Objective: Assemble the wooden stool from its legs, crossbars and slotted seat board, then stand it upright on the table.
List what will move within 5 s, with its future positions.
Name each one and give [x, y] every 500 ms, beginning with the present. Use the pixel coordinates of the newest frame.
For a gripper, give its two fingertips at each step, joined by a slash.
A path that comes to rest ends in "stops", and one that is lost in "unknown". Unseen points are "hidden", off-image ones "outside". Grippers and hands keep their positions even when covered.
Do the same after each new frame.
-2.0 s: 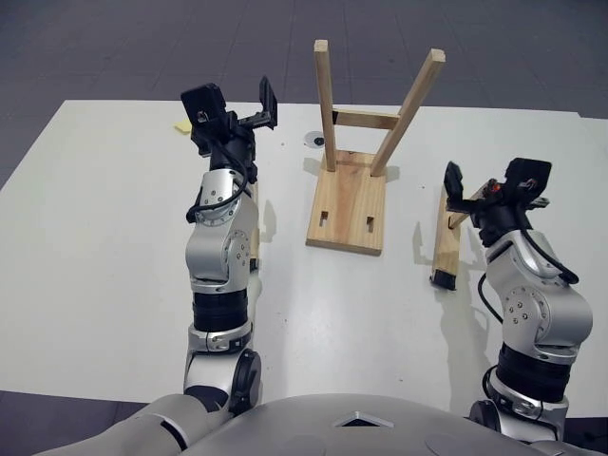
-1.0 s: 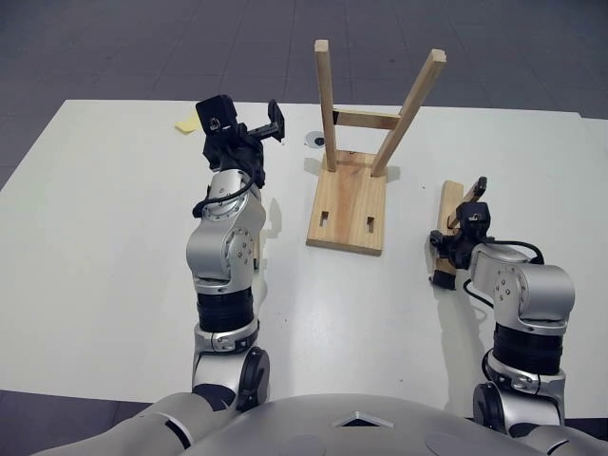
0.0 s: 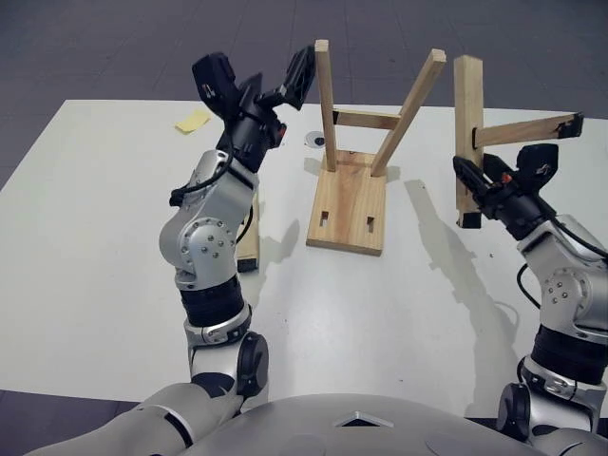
wooden leg with crossbar: [485, 139] [500, 67] [484, 64] [459, 78] [450, 91] [436, 93] [358, 87] [283, 93] [291, 147] [291, 165] [284, 163]
left gripper: [259, 74]/[312, 46] outside outside [408, 0]/[447, 0] [408, 0]/[437, 0] [389, 0]/[412, 2] [307, 6]/[329, 2] [230, 29]/[251, 20] [243, 101]/[264, 92] [247, 123]/[268, 114] [241, 121]/[263, 112]
right gripper: [454, 158]/[485, 155] [460, 84]/[500, 71] [441, 87]/[482, 72] [415, 110]/[455, 93] [407, 121]/[446, 105] [403, 126]/[441, 106] [427, 161]/[475, 137] [438, 208]/[490, 181] [388, 237]/[430, 211] [370, 238]/[410, 213] [377, 235]/[420, 214]

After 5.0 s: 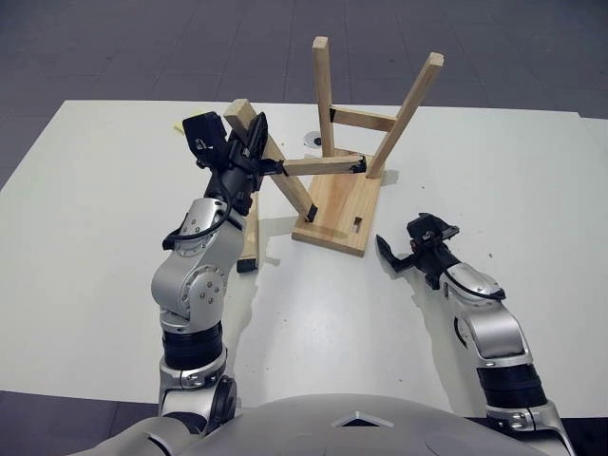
wooden leg with crossbar: [284, 163] [301, 172] stops
slotted wooden leg: [248, 220] [248, 220] [248, 220] [248, 220] [248, 220] [248, 221] [244, 221] [238, 204] [265, 133] [292, 62] [315, 5]
left gripper: [241, 121]/[263, 112] [268, 127]/[290, 124] [273, 132]/[297, 130] [233, 110]/[270, 104] [162, 70]/[221, 58] [208, 210]/[260, 210] [221, 224]/[253, 224] [222, 210]/[244, 212] [246, 135]/[276, 141] [269, 60]/[309, 70] [289, 0]/[336, 15]
right gripper: [377, 235]/[420, 214] [379, 210]/[427, 187] [361, 215]/[403, 193] [367, 211]/[410, 191] [387, 199]/[437, 184] [434, 166]/[497, 161] [436, 144]/[500, 145] [449, 110]/[518, 116] outside outside outside

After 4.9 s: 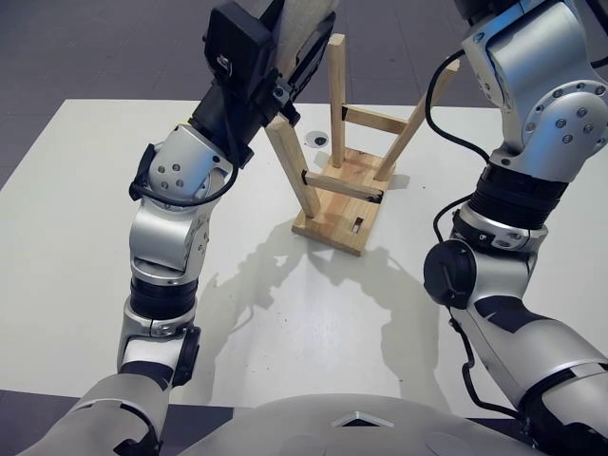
wooden seat board with two attached legs: [358, 169] [358, 169] [358, 169] [358, 169] [358, 169] [363, 167] [371, 164] [374, 162] [370, 162] [363, 159] [363, 158]
wooden leg with crossbar: [306, 171] [306, 171] [306, 171] [305, 172] [304, 172] [317, 175] [339, 179] [354, 183] [356, 185] [356, 180] [356, 179]
slotted wooden leg: [313, 5] [321, 4] [376, 3] [474, 52] [466, 141] [440, 177] [453, 173] [462, 175] [447, 174] [441, 168] [441, 166]
left gripper: [288, 0]/[334, 13] [294, 0]/[341, 23] [303, 15]/[352, 58] [123, 18]/[176, 32] [48, 39]/[105, 16] [99, 55]/[159, 28] [129, 54]/[191, 31] [152, 57]/[218, 36] [181, 58]/[248, 40] [181, 37]/[252, 18] [165, 46]/[232, 26]
right gripper: outside outside outside [540, 18]/[572, 34] [493, 89]/[515, 107] [468, 133]/[483, 152] [478, 128]/[492, 148] [484, 130]/[497, 151] [453, 135]/[474, 153] [425, 153]/[455, 162] outside

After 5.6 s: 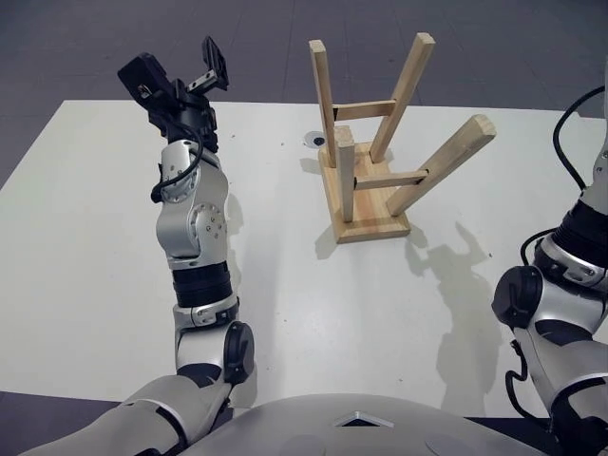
wooden seat board with two attached legs: [363, 158] [357, 154] [357, 154] [359, 154] [360, 154] [357, 157] [334, 170] [315, 171] [299, 171] [314, 194] [328, 198]
wooden leg with crossbar: [356, 178] [338, 169] [334, 169] [336, 169] [338, 168] [327, 165] [264, 156] [236, 154] [220, 157] [223, 194] [235, 192]
slotted wooden leg: [442, 164] [425, 162] [421, 161] [423, 162] [425, 162] [411, 167] [328, 187] [299, 190] [281, 185] [225, 131] [247, 130]
left gripper: [147, 56]/[208, 36] [182, 62]/[243, 46] [271, 43]/[352, 40] [282, 72]/[358, 77] [270, 116]/[334, 128] [231, 159]/[283, 168] [80, 205]/[126, 167] [81, 179]/[133, 145] [119, 136]/[180, 119] [141, 111]/[203, 109] [127, 132]/[186, 117]
right gripper: outside [454, 2]/[503, 23] outside outside outside [448, 155]/[500, 154] [454, 91]/[509, 69] [414, 92]/[465, 56] [364, 112]/[409, 62] [340, 161]/[372, 102] [410, 114]/[465, 77]

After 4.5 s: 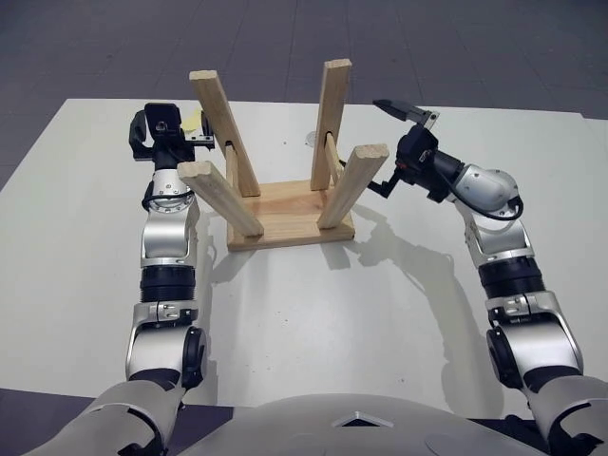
wooden seat board with two attached legs: [314, 194] [328, 198] [333, 199] [333, 199] [333, 201] [330, 204] [328, 207] [304, 223] [302, 220] [302, 215] [302, 215]
wooden leg with crossbar: [223, 194] [235, 192] [239, 192] [239, 192] [240, 187] [242, 173] [245, 160] [234, 171] [236, 169] [237, 159] [237, 157]
slotted wooden leg: [225, 131] [247, 130] [256, 130] [256, 130] [256, 135] [257, 148] [258, 160] [247, 208] [246, 216] [249, 208] [250, 206]
left gripper: [141, 111]/[203, 109] [127, 132]/[186, 117] [146, 103]/[187, 122] [194, 117]/[227, 163] [228, 145]/[260, 185] [232, 116]/[258, 141] [237, 87]/[256, 96] [234, 108]/[248, 107] [235, 111]/[247, 108] [239, 105]/[254, 93] [222, 105]/[242, 106]
right gripper: [340, 161]/[372, 102] [410, 114]/[465, 77] [443, 111]/[479, 64] [417, 159]/[432, 106] [386, 181]/[398, 142] [380, 143]/[393, 120] [375, 105]/[388, 98] [341, 114]/[352, 116] [332, 112]/[342, 116] [312, 129]/[331, 136] [342, 120]/[368, 122]

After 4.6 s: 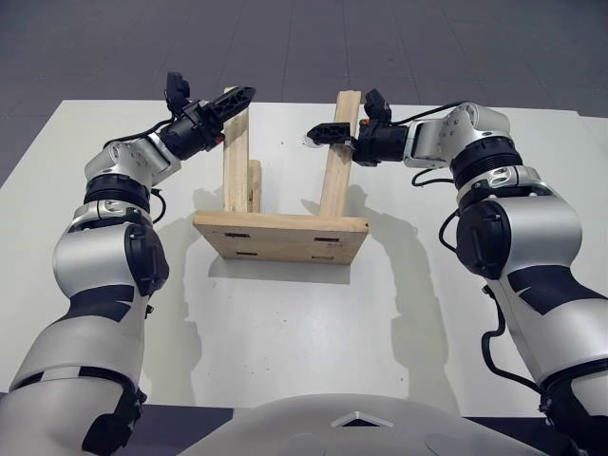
wooden seat board with two attached legs: [302, 215] [302, 215] [302, 215] [302, 215] [304, 215] [305, 215] [305, 215] [305, 215] [305, 206] [303, 172] [311, 111]
wooden leg with crossbar: [237, 157] [237, 156] [237, 156] [237, 156] [234, 161] [233, 162] [233, 162] [233, 162] [234, 150] [238, 117] [252, 94]
slotted wooden leg: [250, 206] [250, 206] [251, 206] [252, 205] [248, 210] [247, 212] [247, 212] [247, 212] [248, 208] [247, 188] [245, 151]
left gripper: [240, 104]/[256, 90] [218, 105]/[238, 110] [195, 106]/[221, 130] [173, 107]/[204, 149] [203, 173]/[232, 219] [214, 203]/[240, 245] [213, 210]/[233, 243] [211, 216]/[227, 240] [202, 201]/[217, 218] [197, 146]/[212, 153] [206, 43]/[216, 36]
right gripper: [307, 134]/[329, 142] [351, 116]/[377, 117] [394, 98]/[426, 93] [438, 81]/[475, 68] [376, 214]/[398, 172] [352, 262]/[367, 214] [354, 253]/[366, 214] [355, 245]/[365, 214] [360, 221]/[371, 201] [369, 156]/[384, 149] [404, 66]/[413, 74]

